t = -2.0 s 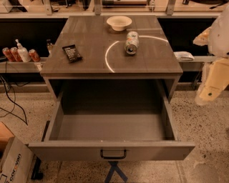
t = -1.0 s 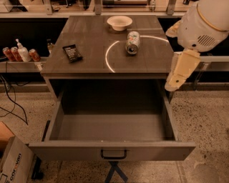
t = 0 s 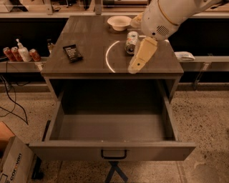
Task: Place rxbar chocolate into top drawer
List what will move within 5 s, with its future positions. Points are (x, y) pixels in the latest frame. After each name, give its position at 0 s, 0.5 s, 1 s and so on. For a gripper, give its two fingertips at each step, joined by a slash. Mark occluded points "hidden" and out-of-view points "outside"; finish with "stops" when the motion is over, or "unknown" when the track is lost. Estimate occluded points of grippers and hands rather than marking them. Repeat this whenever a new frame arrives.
robot gripper: (131, 71)/(131, 23) (117, 66)/(116, 21) (107, 61)/(106, 21) (105, 59)/(103, 22) (101, 61)/(100, 25) (95, 63)/(96, 29) (88, 63)/(92, 31) (80, 64)/(84, 34) (74, 65)/(78, 36) (69, 63)/(71, 44) (67, 61)/(68, 47)

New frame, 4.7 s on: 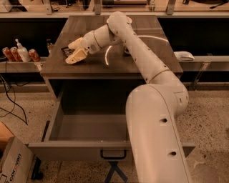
robot gripper: (67, 61)/(69, 46) (66, 61)/(67, 47) (66, 60)/(66, 47) (66, 60)/(66, 47) (66, 60)/(66, 47) (66, 60)/(66, 47) (66, 60)/(66, 47) (66, 60)/(66, 47) (66, 62)/(68, 45) (65, 63)/(71, 40) (62, 62)/(73, 36)

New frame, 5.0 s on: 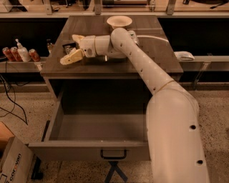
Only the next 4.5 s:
black chocolate rxbar: (71, 51) (71, 51) (71, 51) (71, 52) (70, 52) (68, 51) (69, 48) (70, 46) (72, 51) (83, 112)
robot gripper: (62, 62)/(73, 36) (60, 62)/(73, 37) (61, 63)/(75, 38) (62, 62)/(76, 41) (64, 58)/(72, 46) (64, 56)/(71, 46) (66, 52)/(71, 42) (68, 46)/(71, 39) (71, 42)/(71, 40) (76, 54)/(76, 51)

